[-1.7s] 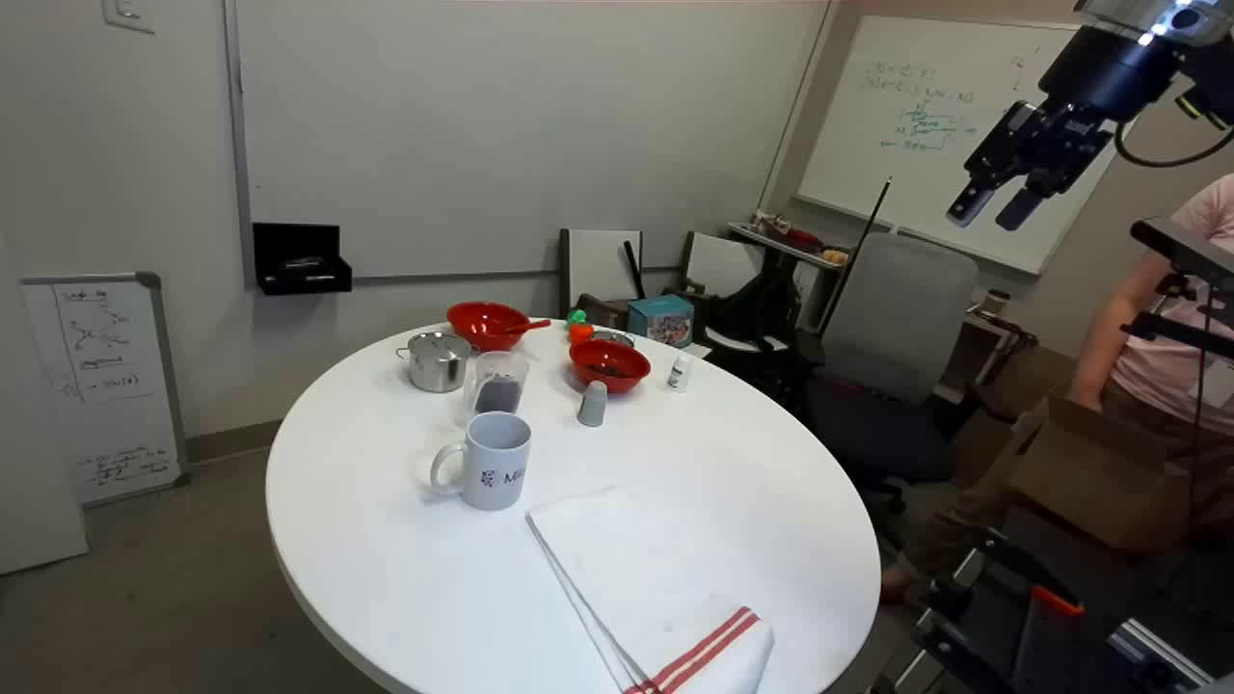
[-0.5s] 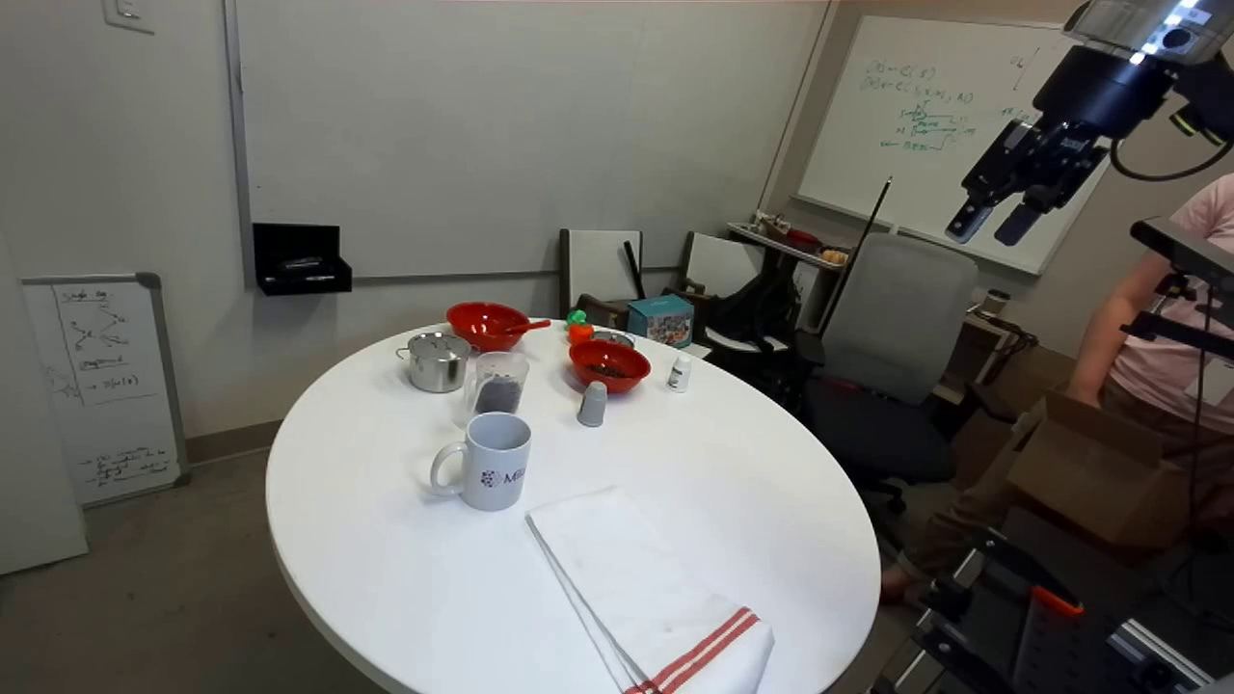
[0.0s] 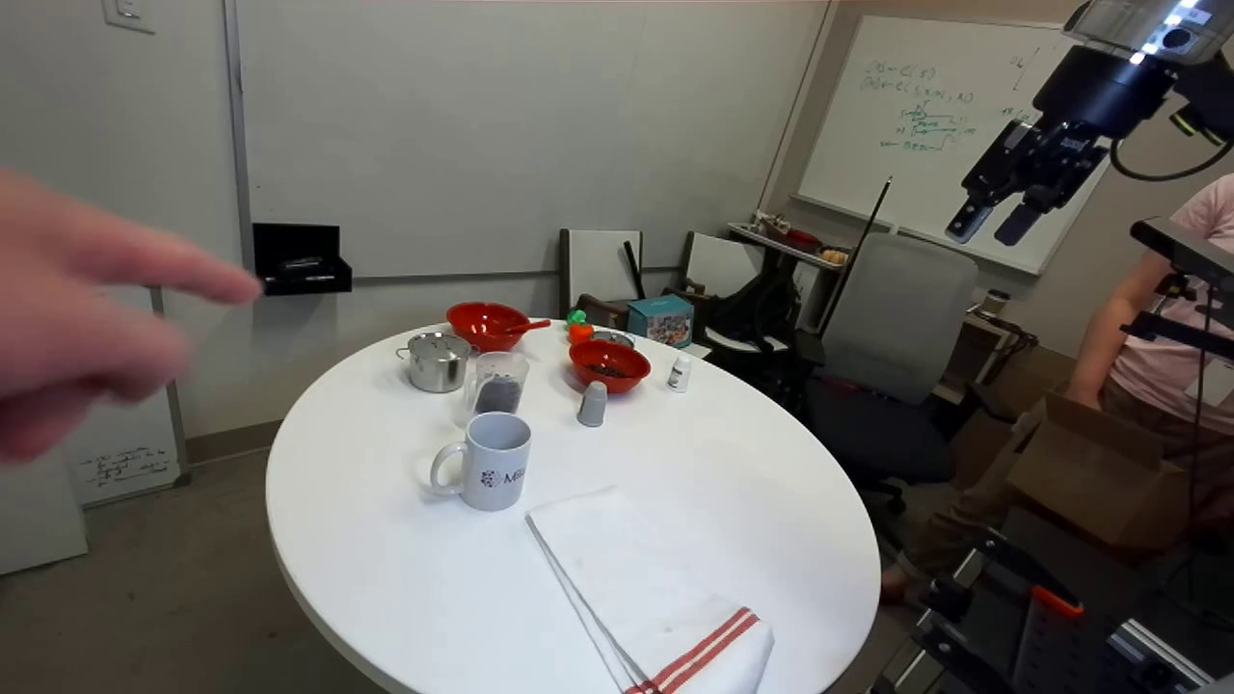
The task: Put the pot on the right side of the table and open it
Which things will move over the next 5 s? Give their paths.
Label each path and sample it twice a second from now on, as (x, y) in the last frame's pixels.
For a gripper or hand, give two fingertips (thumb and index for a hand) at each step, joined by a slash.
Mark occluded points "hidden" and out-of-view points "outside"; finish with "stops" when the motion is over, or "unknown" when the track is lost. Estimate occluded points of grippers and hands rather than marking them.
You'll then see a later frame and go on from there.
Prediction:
small steel pot: (436, 362) (438, 364) (440, 365) (471, 376) (559, 407) (647, 437) (700, 455) stops
round steel lid: (438, 345) (440, 346) (442, 347) (473, 357) (562, 389) (650, 421) (704, 440) stops
foreground hand on the left: (183, 355)/(260, 291) (156, 331)/(231, 327) (128, 307)/(202, 363) (110, 291)/(183, 387) outside outside outside outside outside outside outside
hand of person in pink on the left: (1089, 420)/(1068, 430) (995, 394)/(977, 401) (901, 367)/(886, 372) (860, 352)/(843, 358) (925, 362)/(897, 372) (989, 372)/(951, 386) (1014, 376)/(976, 391) (992, 378)/(968, 389) (1021, 396)/(995, 414) (1035, 395)/(1012, 417) (1040, 397)/(1019, 411)
hand of person in pink on the right: outside outside outside (1082, 447)/(1081, 461) (1108, 446)/(1109, 462) (1134, 446)/(1136, 462) (1133, 435)/(1137, 454) (1105, 413)/(1110, 435) (1134, 405)/(1142, 423) (1170, 393)/(1178, 413) outside
gripper: (999, 238)/(953, 237) (999, 238)/(953, 237) (999, 238)/(953, 237) (999, 238)/(953, 237) (999, 238)/(953, 237) (999, 238)/(953, 237) (999, 238)/(953, 237) (999, 238)/(953, 237) (999, 238)/(953, 237) (994, 232)/(949, 231) (943, 253)/(901, 255)

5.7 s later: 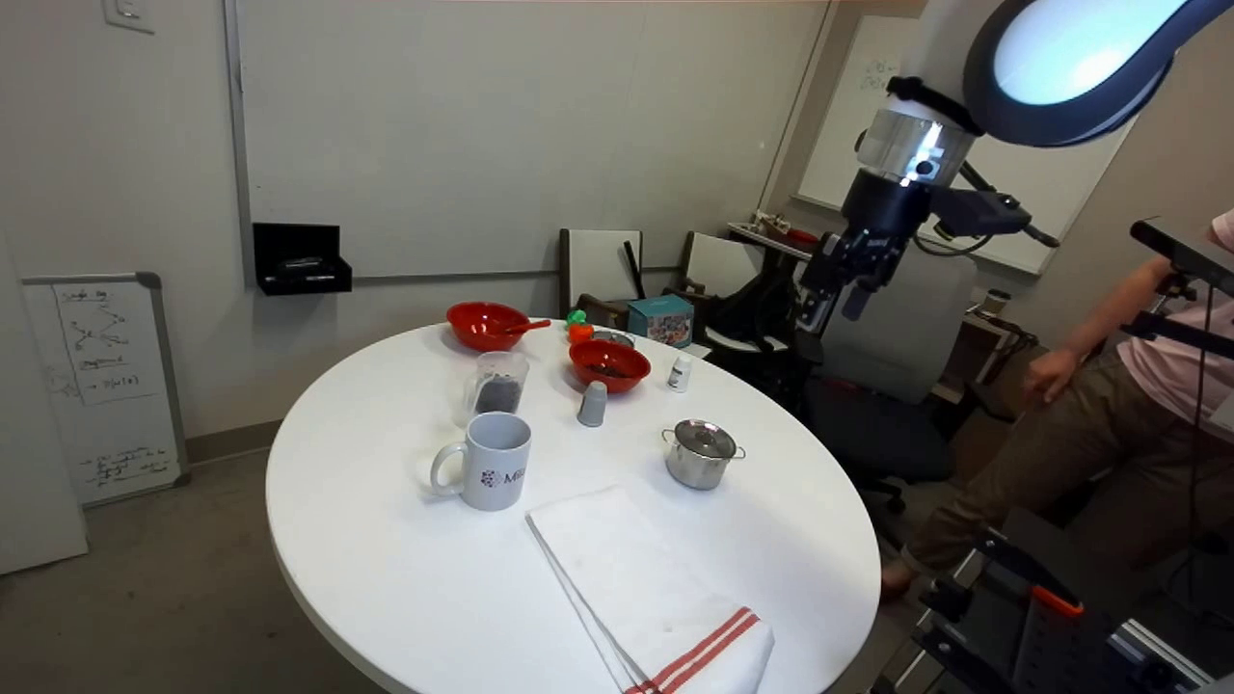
hand of person in pink on the left: (1049, 399)/(1030, 403) (1013, 392)/(997, 398) (978, 385)/(965, 392) (943, 378)/(934, 387) (924, 376)/(912, 384) (918, 377)/(906, 384) (916, 376)/(904, 384) (914, 376)/(903, 382) (917, 373)/(905, 379) stops
hand of person in pink on the right: outside outside outside (1124, 449)/(1135, 470) (1068, 451)/(1074, 468) (1068, 450)/(1073, 464) (1067, 449)/(1071, 463) (1062, 449)/(1066, 464) (1049, 448)/(1053, 463) (1039, 446)/(1044, 462) (1031, 445)/(1036, 460)
gripper: (845, 316)/(804, 325) (822, 341)/(781, 351) (828, 350)/(785, 359) (820, 351)/(773, 357) (783, 388)/(738, 399) (749, 410)/(707, 422) (742, 419)/(702, 433) (741, 416)/(704, 429) (731, 421)/(695, 434) (720, 433)/(703, 440) (702, 436)/(701, 436)

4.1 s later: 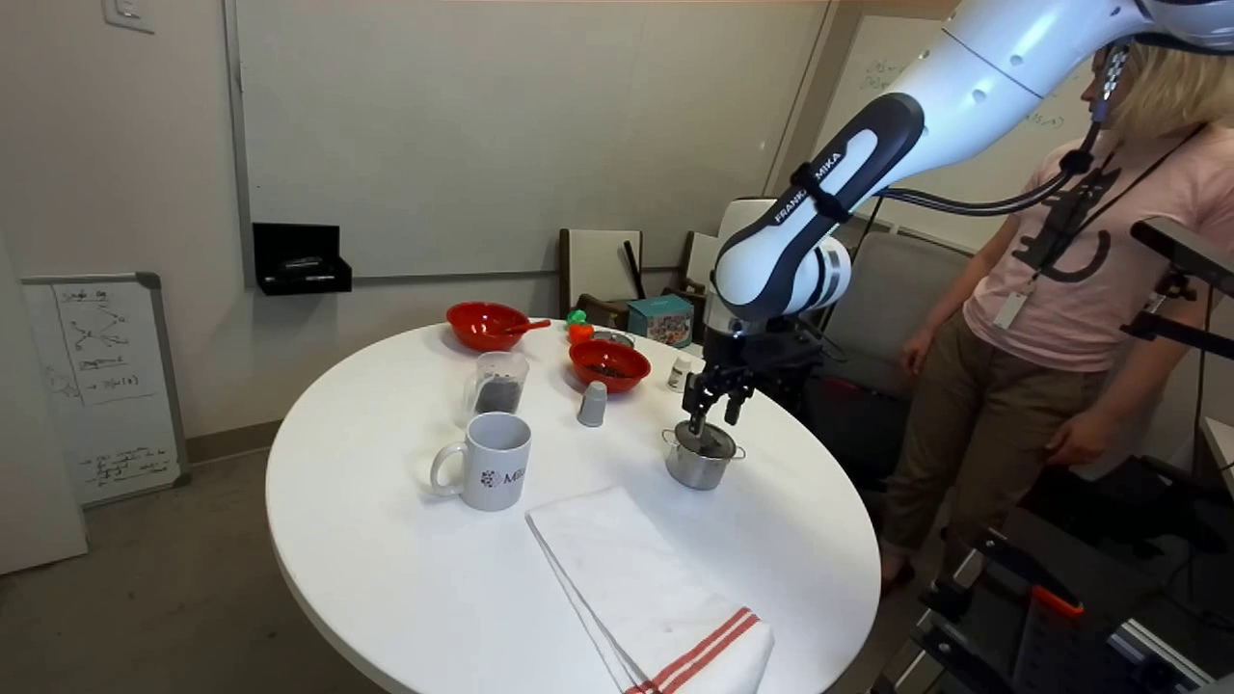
round steel lid: (704, 440) (706, 426) (708, 412) (712, 399) (747, 404) (782, 409) (804, 424) (791, 469) (777, 498) (763, 503) (749, 503)
hand of person in pink on the left: (918, 372)/(906, 378) (922, 372)/(911, 378) (926, 372)/(915, 379) (929, 372)/(919, 380) (923, 374)/(912, 380) (918, 375)/(905, 381) (917, 379)/(903, 385) (929, 391)/(913, 396) (992, 425)/(973, 431) (1030, 427)/(1008, 434) (1039, 420)/(1018, 428)
hand of person in pink on the right: (1045, 447)/(1049, 463) (1037, 446)/(1042, 461) (1029, 445)/(1034, 460) (1023, 444)/(1029, 459) (1038, 446)/(1044, 462) (1053, 449)/(1059, 464) (1072, 452)/(1077, 467) (1103, 457)/(1103, 470) (1179, 492)/(1186, 509) (1215, 527)/(1221, 544) outside
gripper: (728, 424)/(696, 436) (717, 435)/(706, 440) (697, 431)/(696, 431) (714, 398)/(713, 398) (769, 388)/(768, 388) (821, 389)/(820, 389) (802, 424)/(801, 424) (792, 470)/(791, 470) (781, 498)/(780, 499) (765, 500)/(764, 501) (752, 503)/(749, 503)

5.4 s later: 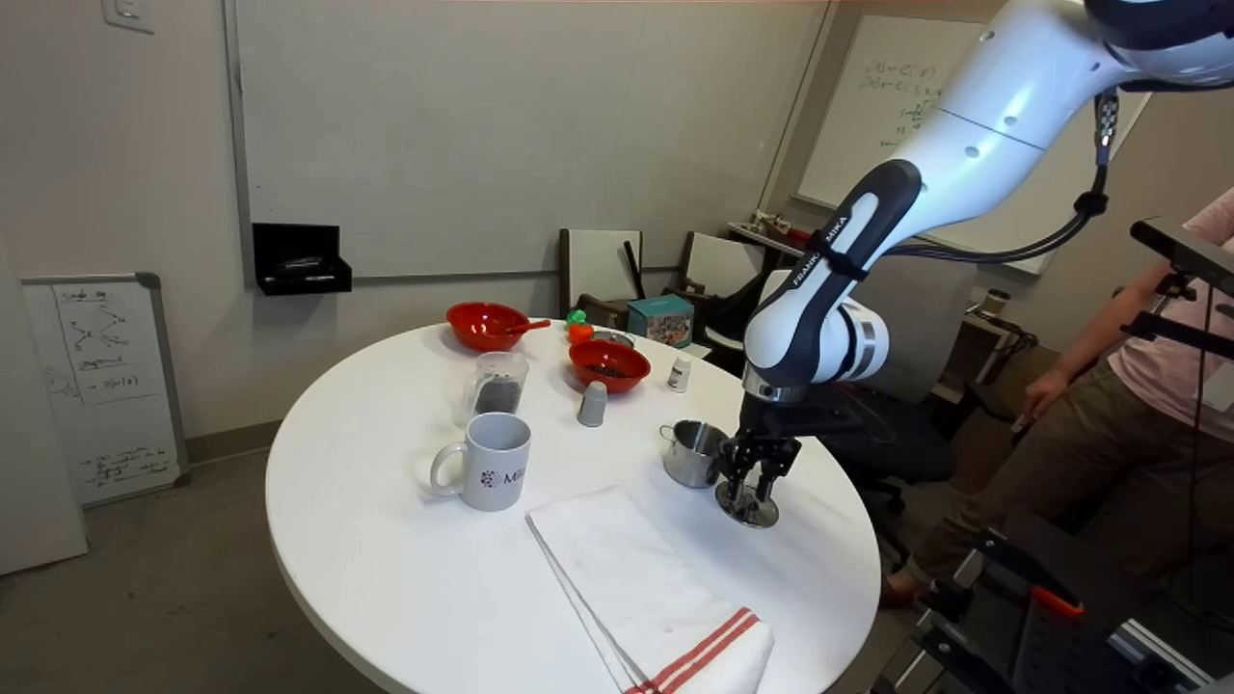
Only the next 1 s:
gripper: (759, 501)/(734, 503) (763, 454)/(718, 457) (779, 405)/(741, 411)

